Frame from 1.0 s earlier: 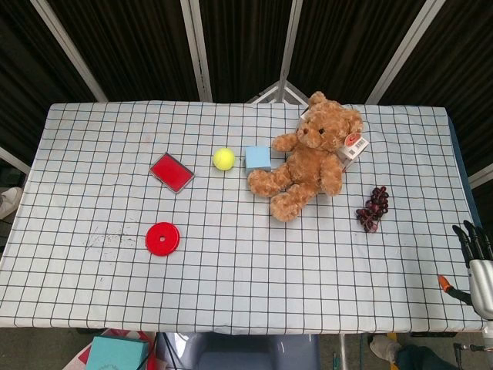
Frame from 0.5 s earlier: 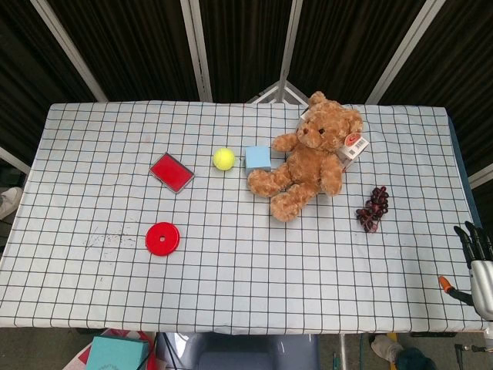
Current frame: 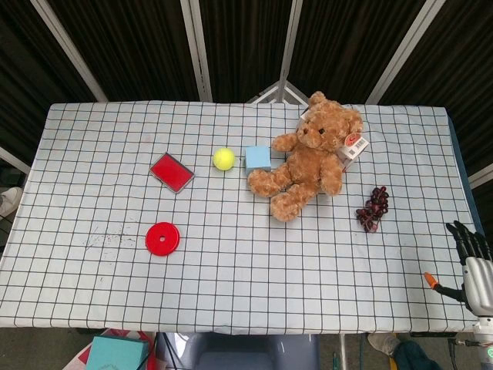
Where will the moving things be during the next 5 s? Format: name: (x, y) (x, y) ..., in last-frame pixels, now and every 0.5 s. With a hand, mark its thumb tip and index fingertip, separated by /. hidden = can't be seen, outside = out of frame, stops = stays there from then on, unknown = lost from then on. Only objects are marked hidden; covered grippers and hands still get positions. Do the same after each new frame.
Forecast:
five-fingered robot hand: (426, 273)/(447, 224) (388, 233)/(404, 200) (362, 201)/(375, 181) (340, 193)/(356, 179) (334, 192)/(352, 178) (330, 195)/(351, 180) (325, 194)/(347, 181) (326, 189)/(344, 180) (332, 186)/(346, 181) (334, 185)/(346, 185) (338, 187)/(348, 187)

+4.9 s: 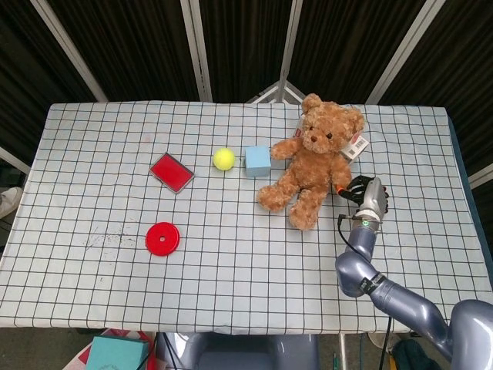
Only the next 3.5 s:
five-fingered robot hand: (337, 187)/(347, 187) (340, 186)/(350, 187) (340, 183)/(350, 185) (341, 189)/(351, 190) (341, 190)/(351, 190) (338, 193)/(346, 187) (364, 202)/(392, 174) (394, 237)/(418, 201)

